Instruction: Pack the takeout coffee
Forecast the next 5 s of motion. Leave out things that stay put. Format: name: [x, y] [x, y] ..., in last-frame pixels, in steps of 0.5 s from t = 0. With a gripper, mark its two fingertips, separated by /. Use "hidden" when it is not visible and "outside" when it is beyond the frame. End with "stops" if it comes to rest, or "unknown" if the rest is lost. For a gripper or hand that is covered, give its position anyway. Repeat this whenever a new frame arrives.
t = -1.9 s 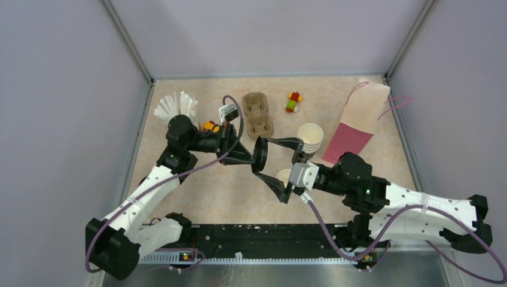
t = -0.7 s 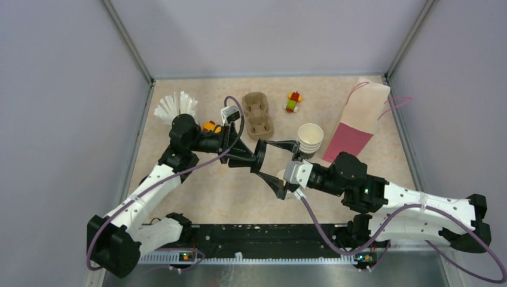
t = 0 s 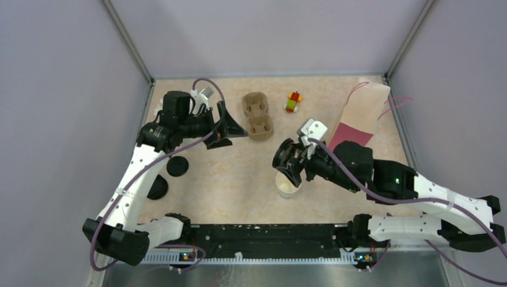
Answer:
black cup lid: [284, 155] [284, 168] [290, 172] [290, 179] stops
robot's left gripper: [233, 142]/[247, 133] [218, 146]/[235, 141] [211, 146]/[230, 144] [205, 148]/[225, 147] [203, 149]/[223, 149] [202, 150]/[222, 150] [202, 150]/[223, 150] [213, 153]/[229, 152] [245, 162]/[257, 161] [262, 165]/[270, 164] [270, 168]/[277, 168]
robot's right gripper: [278, 165]/[293, 146] [282, 176]/[300, 162] [284, 175]/[301, 163] [285, 184]/[302, 172] [283, 185]/[299, 173] [282, 187]/[298, 174] [279, 183]/[296, 168] [277, 170]/[295, 157] [298, 160]/[310, 156] [293, 165]/[302, 163] [294, 169]/[302, 168]

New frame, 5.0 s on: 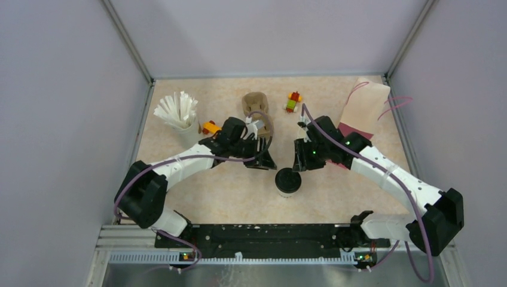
robot's left gripper: [270, 168]/[277, 168] [273, 169]/[281, 169] [276, 174]/[282, 174] [277, 176]/[283, 176] [276, 177]/[282, 176] [275, 179]/[282, 177] [275, 180]/[282, 178] [275, 180]/[281, 179] [270, 182]/[277, 180] [266, 184]/[276, 180] [265, 171]/[280, 168]
robot's right gripper: [294, 169]/[302, 168] [294, 173]/[300, 172] [294, 174]/[299, 172] [293, 174]/[302, 172] [292, 171]/[304, 170] [292, 185]/[305, 186] [291, 187]/[299, 188] [292, 187]/[299, 188] [289, 182]/[298, 182] [286, 182]/[298, 179] [287, 178]/[300, 176]

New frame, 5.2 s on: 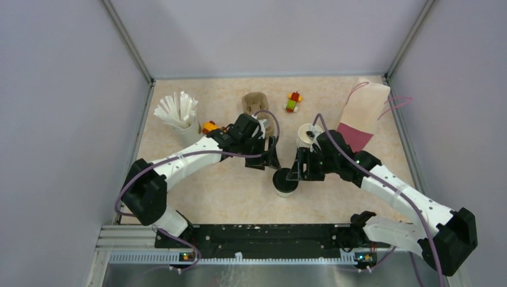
robot's left gripper: [266, 169]/[280, 168] [269, 168]/[281, 169] [271, 170]/[282, 170] [271, 172]/[280, 172] [270, 172]/[279, 172] [270, 175]/[279, 174] [271, 177]/[279, 176] [270, 179]/[277, 177] [264, 183]/[271, 181] [258, 186]/[270, 183] [260, 178]/[273, 177]
robot's right gripper: [288, 177]/[299, 178] [289, 183]/[299, 186] [286, 185]/[295, 188] [284, 186]/[293, 190] [283, 186]/[291, 190] [283, 188]/[291, 192] [285, 190]/[292, 193] [287, 190]/[293, 193] [286, 182]/[296, 183] stops

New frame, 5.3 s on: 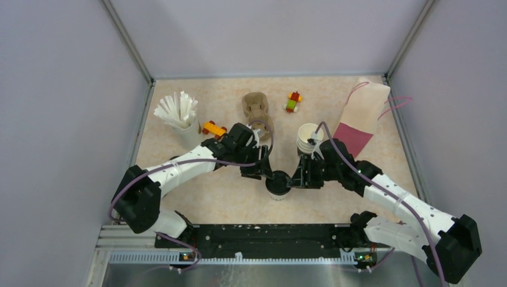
robot's left gripper: [262, 178]/[274, 177] [264, 178]/[274, 178] [264, 179]/[275, 178] [265, 179]/[275, 178] [265, 179]/[275, 179] [265, 179]/[275, 178] [266, 179]/[275, 179] [266, 173]/[277, 172] [252, 148]/[273, 148] [217, 152]/[240, 147] [219, 156]/[240, 149]
robot's right gripper: [288, 184]/[295, 185] [291, 190]/[297, 191] [290, 189]/[296, 190] [291, 190]/[296, 192] [290, 190]/[295, 192] [293, 179]/[301, 181] [290, 180]/[296, 181] [289, 173]/[299, 174] [288, 145]/[310, 142] [293, 143]/[315, 135] [281, 168]/[299, 153]

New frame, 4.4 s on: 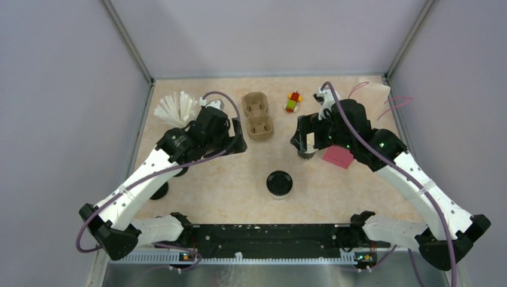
black cup lid: [280, 183] [280, 183] [280, 183] [279, 181] [278, 179] [287, 176] [310, 172] [324, 172] stops
white paper coffee cup: [279, 186] [279, 186] [279, 186] [278, 186] [276, 185] [285, 183] [309, 177] [323, 175] stops
robot's left gripper: [221, 150]/[245, 146] [218, 157]/[239, 150] [216, 154]/[238, 152] [212, 157]/[234, 155] [212, 158]/[233, 156] [214, 156]/[235, 155] [219, 154]/[240, 155] [223, 153]/[244, 155] [224, 151]/[245, 153] [202, 159]/[222, 151] [187, 176]/[199, 157]
robot's right gripper: [292, 140]/[315, 133] [284, 161]/[303, 148] [276, 186]/[292, 169] [272, 190]/[289, 174] [271, 186]/[288, 172] [278, 182]/[296, 168] [305, 176]/[326, 168] [313, 173]/[336, 168] [312, 168]/[338, 164] [305, 152]/[331, 147] [303, 149]/[328, 143]

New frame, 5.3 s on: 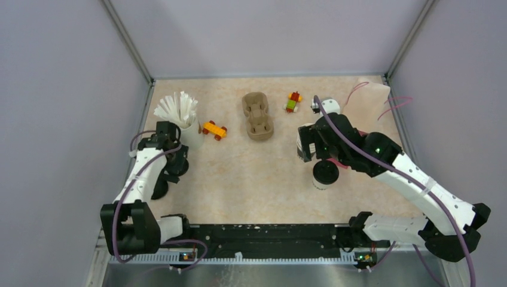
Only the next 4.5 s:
robot's left gripper: [178, 179]/[185, 159] [173, 178]/[177, 158] stops

